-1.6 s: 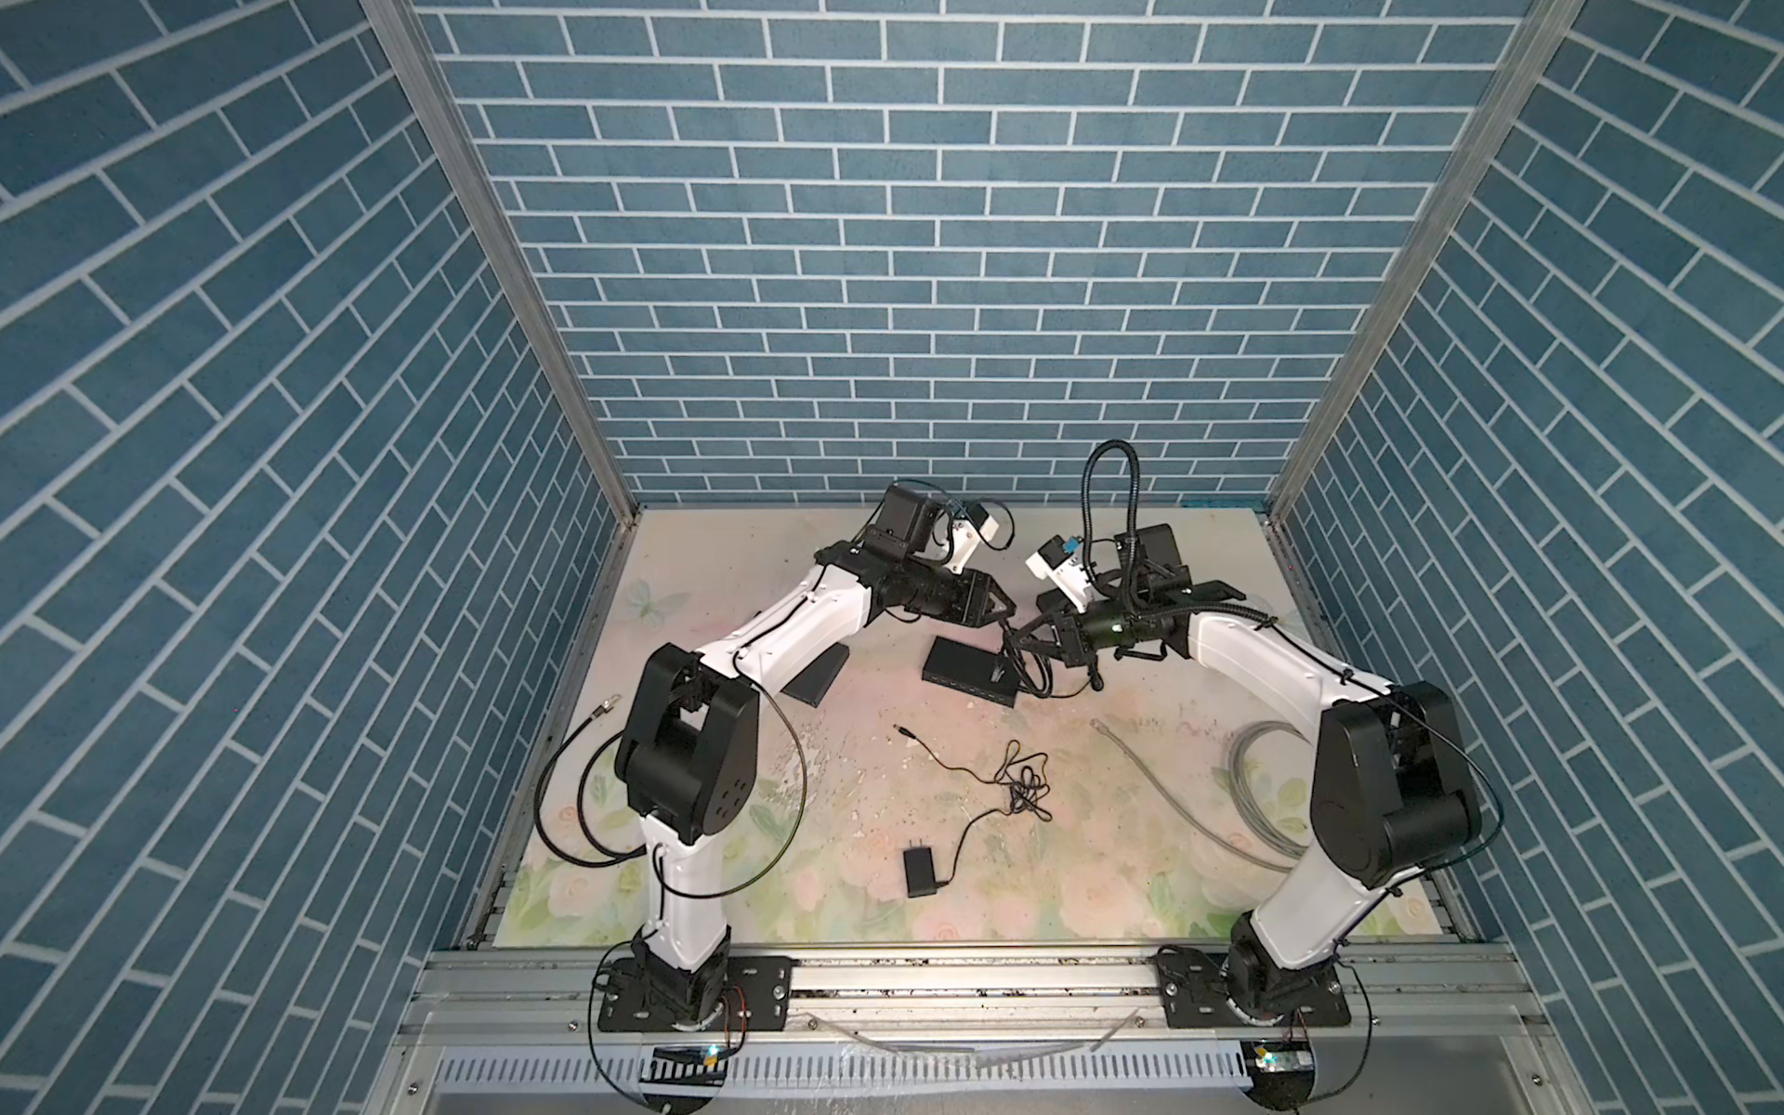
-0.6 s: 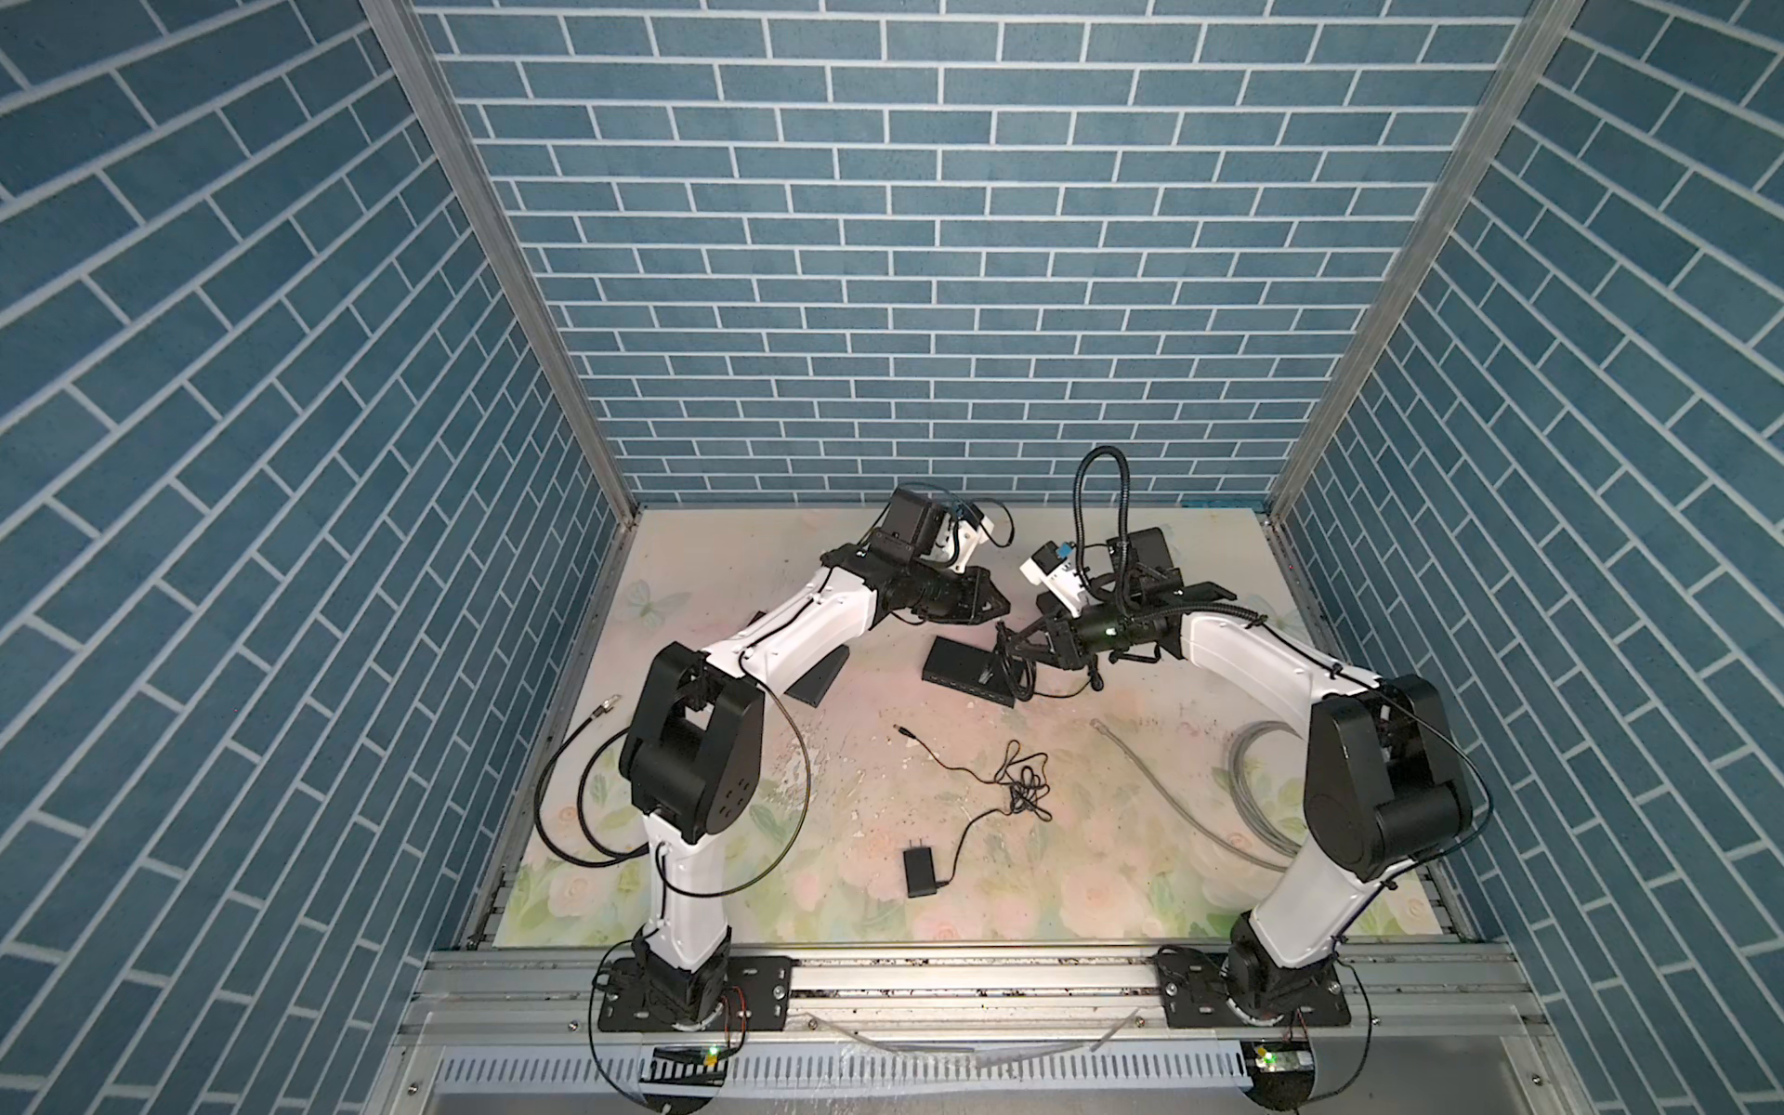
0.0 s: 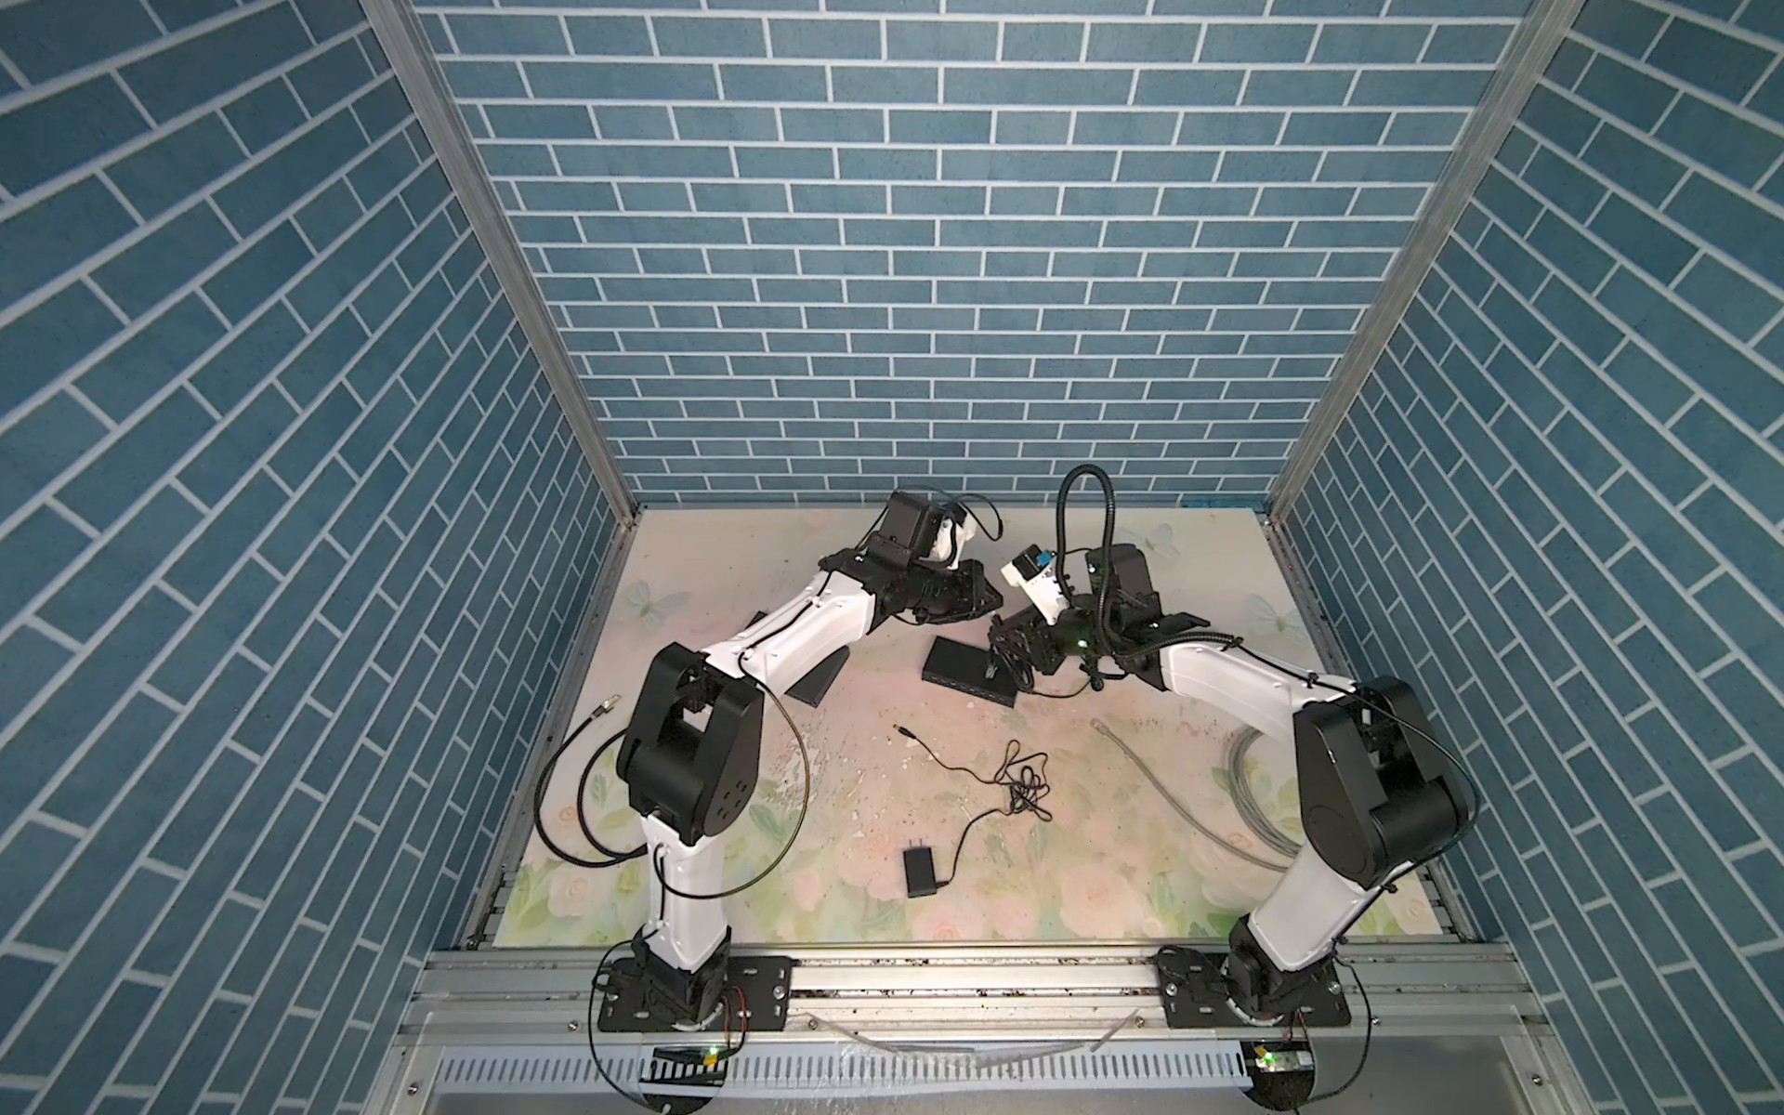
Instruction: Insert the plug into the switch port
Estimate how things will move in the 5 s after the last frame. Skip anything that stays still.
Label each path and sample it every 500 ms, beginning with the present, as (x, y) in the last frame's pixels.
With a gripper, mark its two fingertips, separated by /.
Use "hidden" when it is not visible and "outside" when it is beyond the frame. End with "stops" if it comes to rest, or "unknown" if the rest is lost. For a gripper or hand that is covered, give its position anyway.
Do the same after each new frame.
small coiled black cable: (1006, 655) (1010, 680) (1013, 706) (1014, 718) (1011, 716) (1005, 706) (1021, 687) (1041, 674) (1045, 677) (1045, 679) (1058, 698)
robot's left gripper: (994, 601)/(1000, 600) (979, 606)/(1004, 606) (988, 634)/(1003, 649) (989, 655)/(999, 668) (990, 663)/(991, 664) (978, 661)/(981, 661) (995, 619)/(998, 618) (1007, 625)/(1009, 624) (1011, 629)/(1013, 628) (1011, 631)/(1013, 629) (980, 613)/(998, 600)
robot's right gripper: (992, 635)/(998, 629) (988, 650)/(990, 648) (991, 688)/(992, 686) (992, 691)/(993, 689) (993, 692)/(993, 690) (1017, 684)/(1029, 670) (1009, 647)/(1025, 626) (1022, 638)/(1033, 622) (1021, 643)/(1027, 631) (1018, 641)/(1021, 635) (1024, 658)/(1026, 652)

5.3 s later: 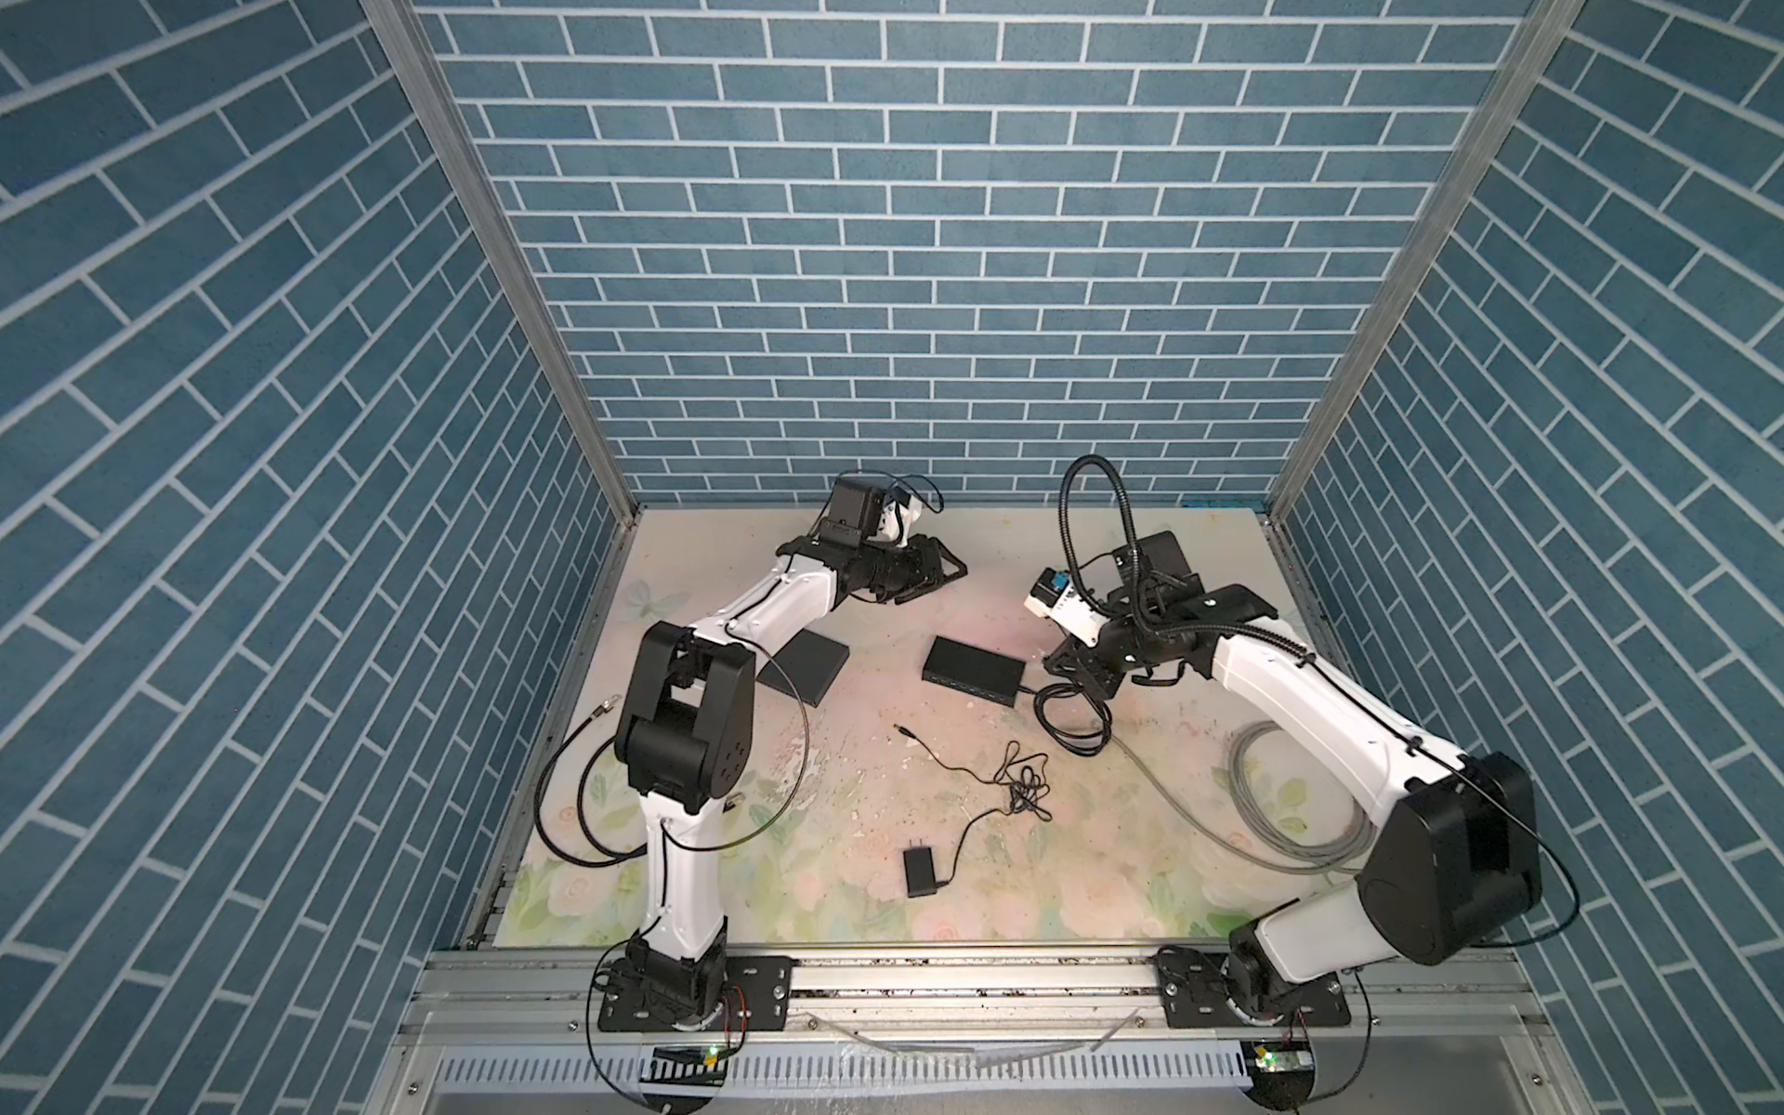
small coiled black cable: (1070, 716) (1065, 753) (1044, 770) (1022, 770) (1027, 753) (1032, 747) (1033, 743) (1031, 740) (1031, 736) stops
black power adapter with thin cord: (976, 806) (972, 804) (959, 797) (942, 791) stops
robot's left gripper: (941, 581)/(964, 570) (926, 631)/(958, 624) (952, 627)/(985, 629) (946, 633)/(979, 633) (944, 654)/(975, 653) (948, 672)/(977, 670) (960, 654)/(989, 656) (967, 660)/(991, 662) (971, 658)/(993, 662) (979, 653)/(998, 658) (979, 644)/(997, 648)
robot's right gripper: (1051, 668)/(1054, 663) (1058, 724)/(1062, 721) (1025, 711)/(1029, 707) (1002, 720)/(1005, 717) (1020, 701)/(1024, 698) (1024, 696)/(1027, 693) (1017, 698)/(1021, 694) (1013, 693)/(1017, 690) (1013, 689)/(1017, 686) (1012, 686)/(1015, 682) (1008, 674)/(1012, 670)

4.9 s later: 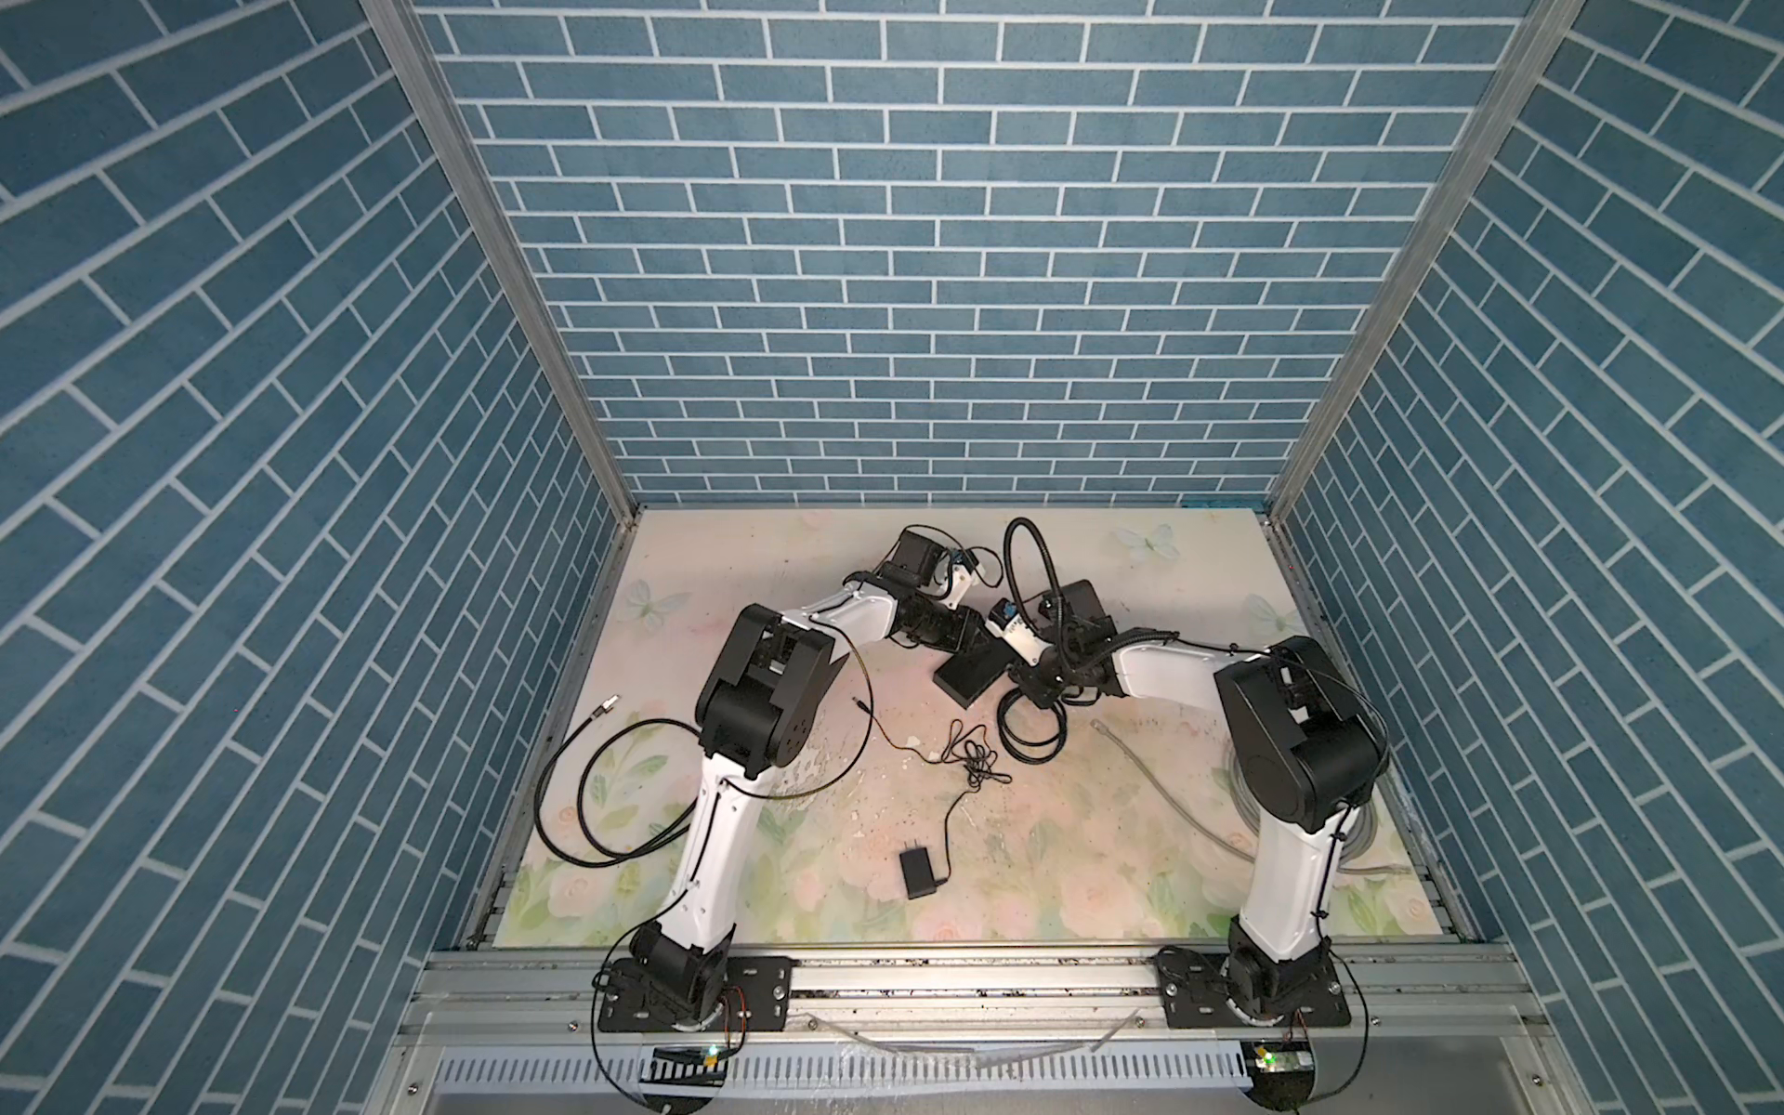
black network switch: (976, 663) (979, 665) (981, 666) (981, 666) (995, 647) stops
small coiled black cable: (1031, 722) (1031, 724) (1031, 725) (1029, 725) (1065, 677) (1079, 669) stops
coiled grey ethernet cable: (1271, 797) (1271, 797) (1271, 797) (1271, 797) (1271, 797) (1271, 797) (1268, 799) (1260, 799) (1235, 794) stops
robot's left gripper: (979, 645)/(997, 648) (972, 648)/(993, 648) (943, 640)/(975, 635) (899, 623)/(934, 615) (896, 624)/(932, 618) (914, 633)/(950, 630) (928, 635)/(964, 634) (944, 638)/(978, 639) (1035, 685)/(1054, 684) (1040, 695)/(1051, 693) (1049, 695)/(1053, 694)
robot's right gripper: (1008, 675)/(1012, 671) (1003, 681)/(1015, 667) (1023, 670)/(1043, 660) (1008, 708)/(1030, 710) (1046, 660)/(1059, 663) (1079, 668)/(1107, 667) (1099, 736)/(1120, 732) (1112, 743)/(1113, 742) (1067, 708)/(1068, 707) (1057, 714)/(1058, 713) (1054, 718)/(1062, 710)

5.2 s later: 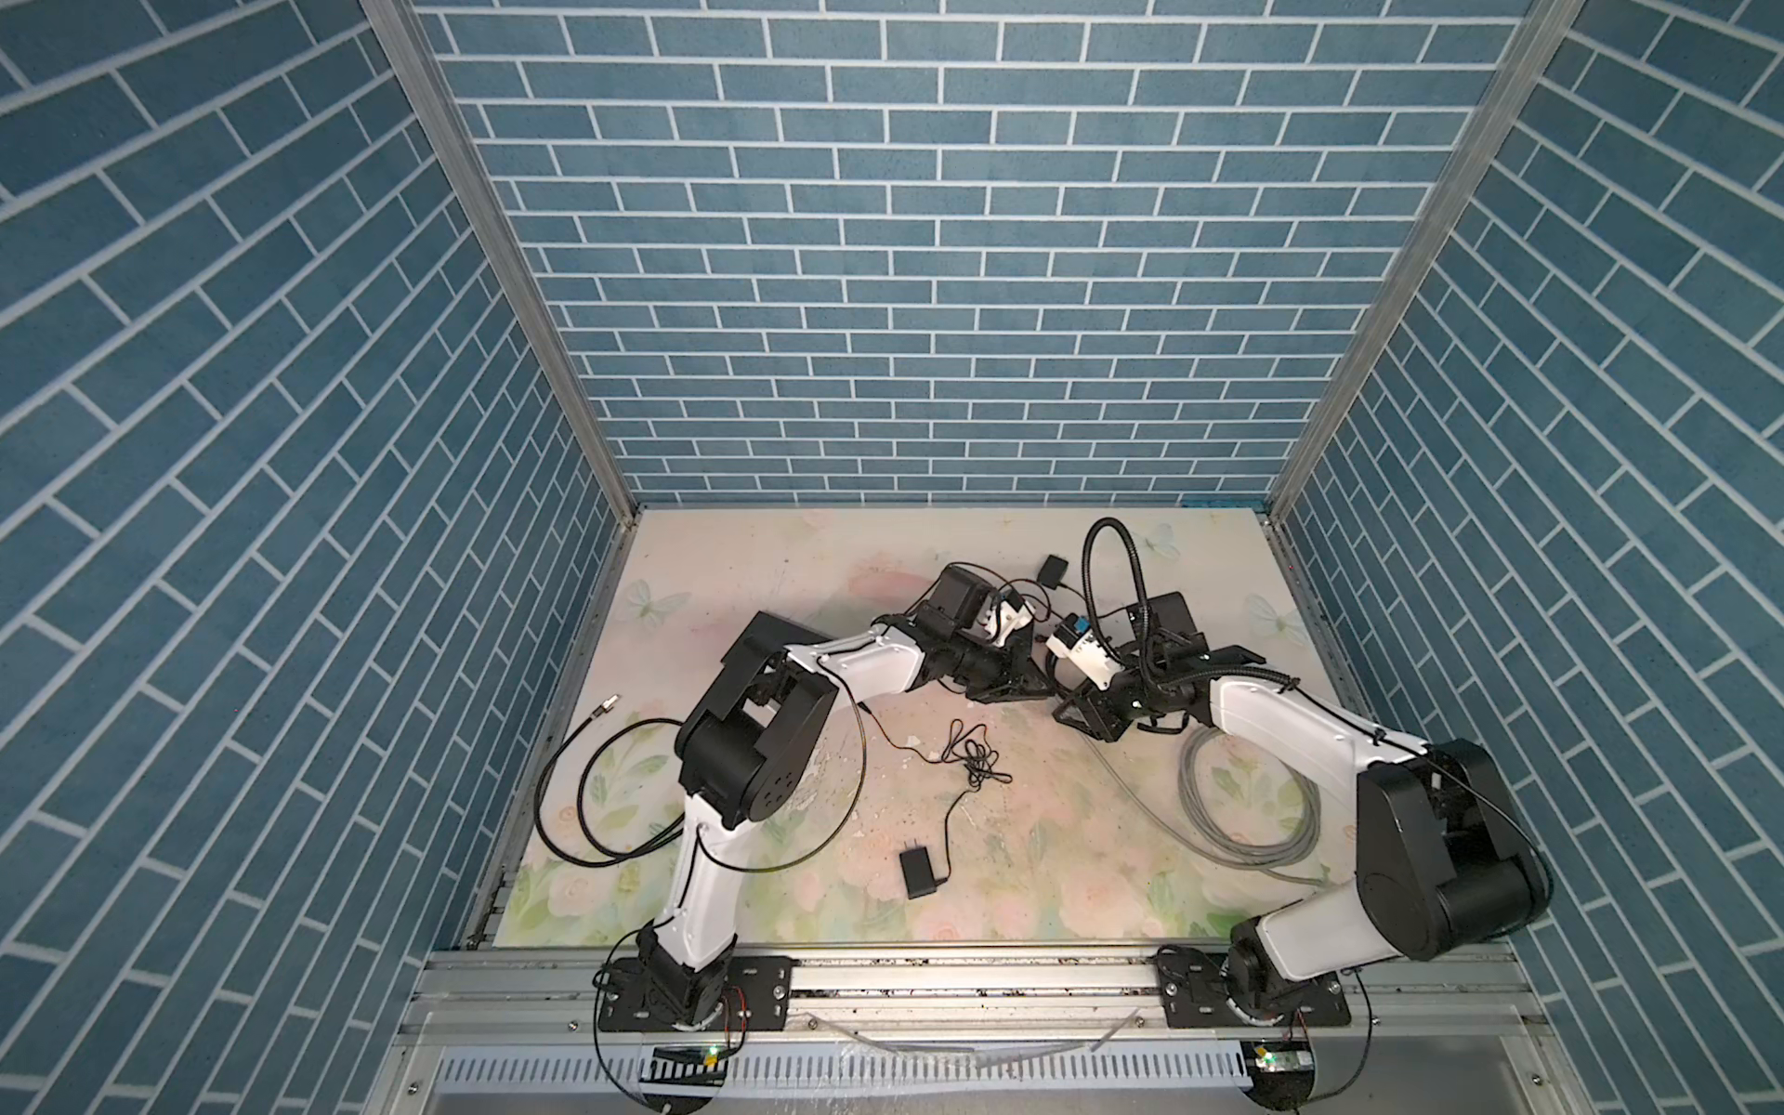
robot's left gripper: (1050, 692)/(1053, 691) (1052, 687)/(1055, 686) (1010, 671)/(1030, 664) (1022, 668)/(1033, 669) (1036, 678)/(1043, 678) (1039, 692)/(1047, 690) (1046, 679)/(1054, 676) (1041, 689)/(1048, 686) (1042, 684)/(1051, 680) stops

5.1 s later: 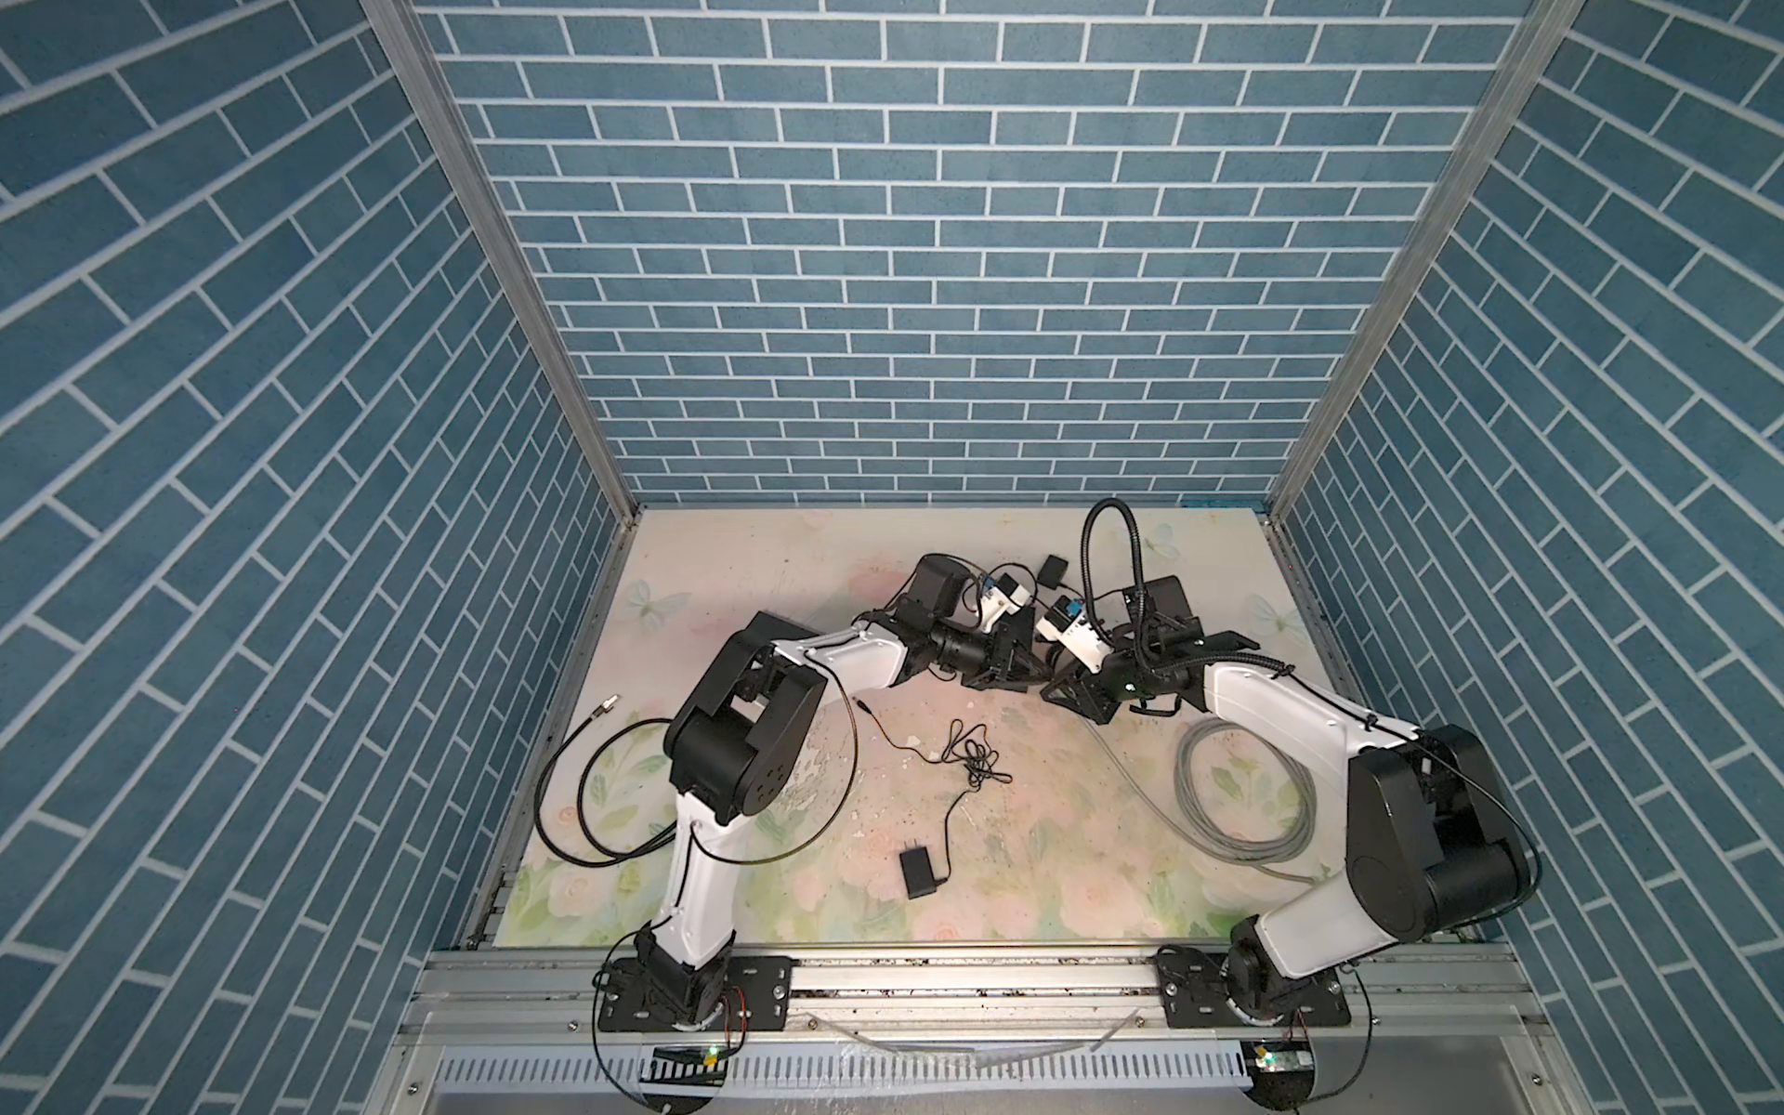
coiled grey ethernet cable: (1224, 786) (1224, 786) (1229, 789) (1235, 792) (1235, 772) (1235, 751) (1238, 743) (1237, 734) stops
robot's left gripper: (1048, 676)/(1050, 675) (1048, 676)/(1050, 675) (1046, 678)/(1049, 677) (981, 663)/(1002, 655) (970, 645)/(1000, 641) (978, 649)/(1002, 645) stops

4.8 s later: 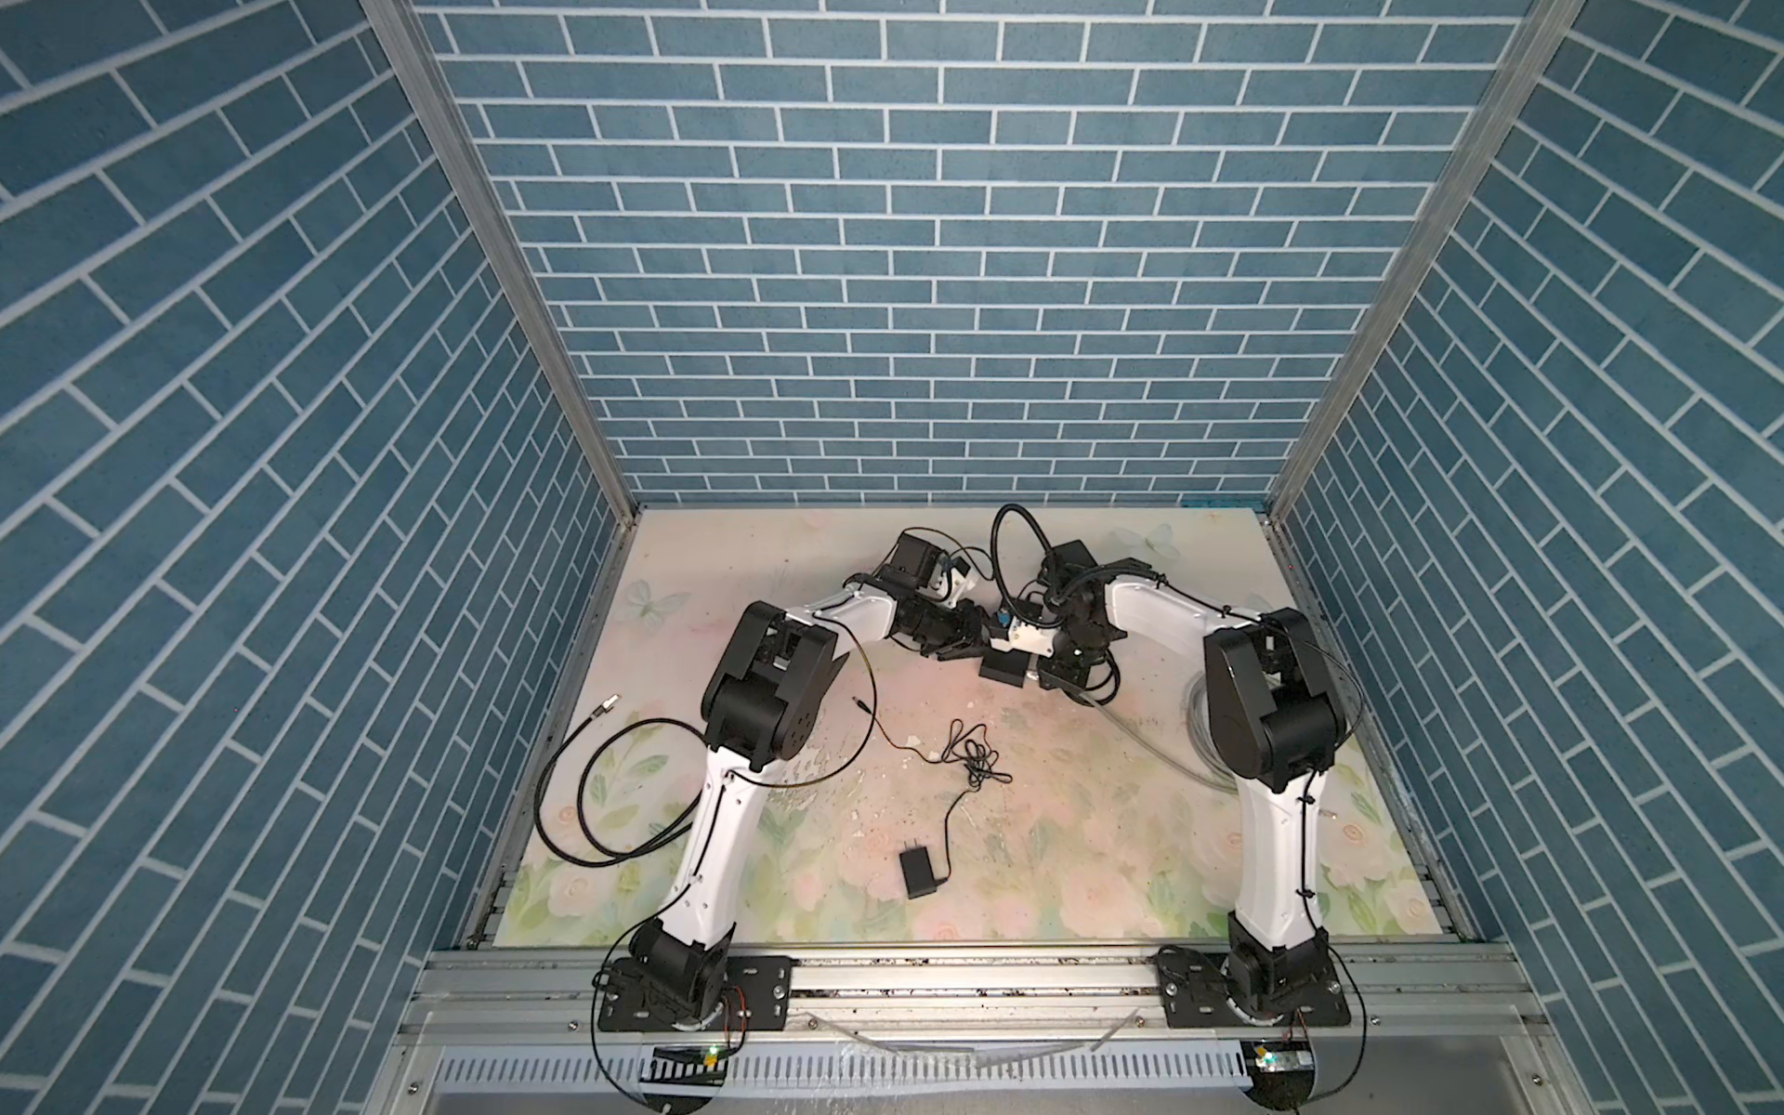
coiled grey ethernet cable: (1235, 722) (1231, 720) (1223, 720) (1205, 725) stops

